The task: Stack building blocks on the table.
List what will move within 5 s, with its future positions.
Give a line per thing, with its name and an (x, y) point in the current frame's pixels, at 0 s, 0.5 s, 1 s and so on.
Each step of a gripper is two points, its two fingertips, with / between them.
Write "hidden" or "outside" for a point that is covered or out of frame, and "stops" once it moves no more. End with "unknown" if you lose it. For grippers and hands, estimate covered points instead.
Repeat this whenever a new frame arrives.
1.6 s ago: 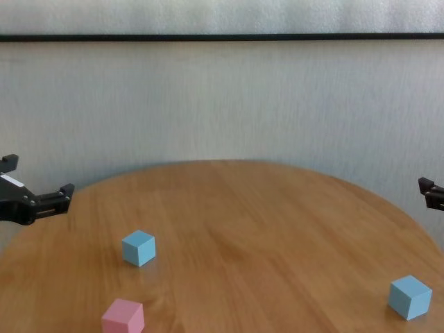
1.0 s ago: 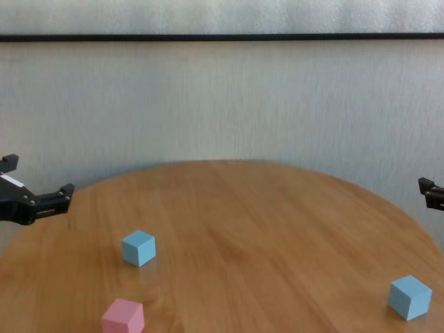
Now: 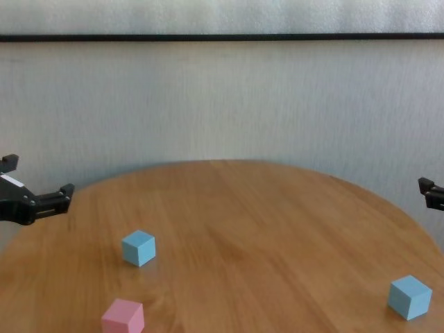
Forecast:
robot's left gripper: (15, 151)/(67, 179) (15, 151)/(67, 179) (15, 151)/(67, 179) (9, 147)/(61, 175) outside/(51, 165) (23, 171)/(71, 198) (47, 217)/(90, 245) (71, 247)/(113, 273) (93, 257)/(138, 283) (100, 270)/(148, 296) (89, 280)/(138, 305)

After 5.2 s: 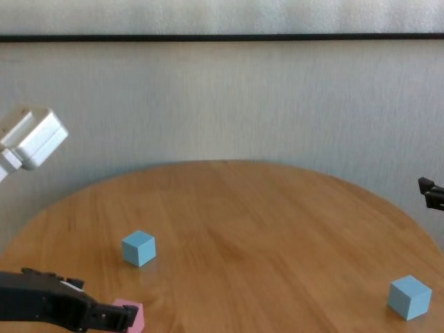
pink cube: (123, 320) (123, 320) (123, 320) (123, 320) (120, 318) (117, 315) (113, 313) (109, 310) (104, 307) (137, 302) (180, 296)
robot's left gripper: (86, 279)/(135, 304) (91, 276)/(139, 300) (97, 280)/(144, 305) (98, 283)/(144, 308) (91, 289)/(137, 314) (83, 294)/(128, 320) (82, 295)/(126, 320) (87, 298)/(122, 317) (97, 301)/(119, 314) (134, 295)/(151, 307) (188, 281)/(204, 295)

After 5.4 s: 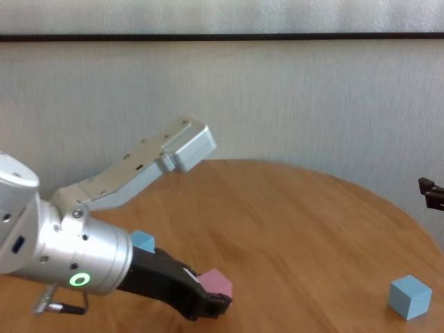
pink cube: (214, 291) (237, 289) (237, 290) (236, 300) stops
robot's left gripper: (213, 278)/(228, 293) (231, 278)/(246, 292) (232, 277)/(251, 293) (229, 270)/(259, 297) (223, 232)/(262, 260) (164, 152)/(209, 172) (103, 136)/(153, 152) (84, 148)/(135, 163) (89, 148)/(139, 163) stops
robot's right gripper: (417, 181)/outside (417, 181)/outside (417, 181)/outside (417, 181)/outside (417, 181)/outside (417, 181)/outside (417, 181)/outside (417, 182)/outside (414, 212)/outside (397, 257)/outside (383, 276)/(435, 260)

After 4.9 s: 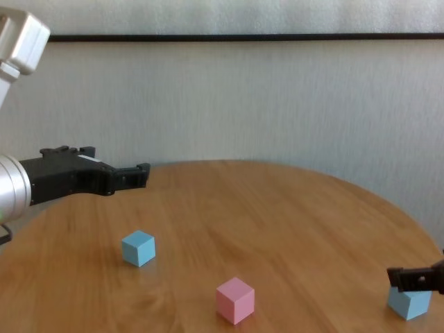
light blue cube: (410, 297) (410, 297) (410, 297) (410, 297) (410, 297) (410, 297) (410, 297) (411, 296) (405, 292) (366, 266) (310, 248)
robot's right gripper: (385, 272)/(437, 258) (375, 282)/(426, 266) (372, 283)/(421, 268) (375, 289)/(424, 274) (372, 291)/(421, 276) (372, 291)/(420, 276) (376, 289)/(415, 277) (384, 287)/(408, 279) (382, 281)/(400, 275) (346, 256)/(363, 249) (289, 241)/(305, 231)

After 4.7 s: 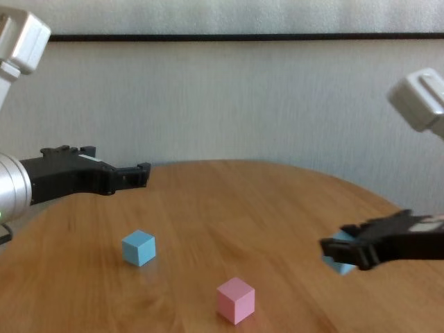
light blue cube: (342, 251) (289, 246) (261, 253) (243, 271) (237, 268) (239, 270) (239, 273) (234, 276) stops
robot's right gripper: (323, 248)/(339, 239) (271, 239)/(286, 229) (240, 245)/(255, 235) (221, 262)/(237, 250) (214, 263)/(230, 251) (214, 260)/(230, 250) (215, 268)/(232, 257) (211, 271)/(228, 260) (209, 268)/(226, 258) (208, 266)/(226, 255) (203, 269)/(230, 252)

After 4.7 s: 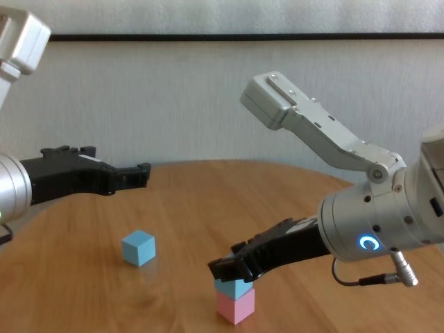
robot's left gripper: (92, 147)/(142, 162) (92, 147)/(142, 162) (92, 147)/(142, 162) (92, 147)/(142, 162) (98, 149)/(148, 166) (114, 170)/(163, 187) (118, 197)/(164, 215) (115, 213)/(159, 233) (109, 221)/(152, 240) (111, 225)/(152, 243) (108, 229)/(149, 247)
robot's right gripper: (207, 267)/(227, 254) (199, 270)/(232, 249) (196, 229)/(240, 206) (242, 157)/(288, 136) (283, 132)/(331, 106) (284, 133)/(331, 107) (281, 133)/(329, 108) stops

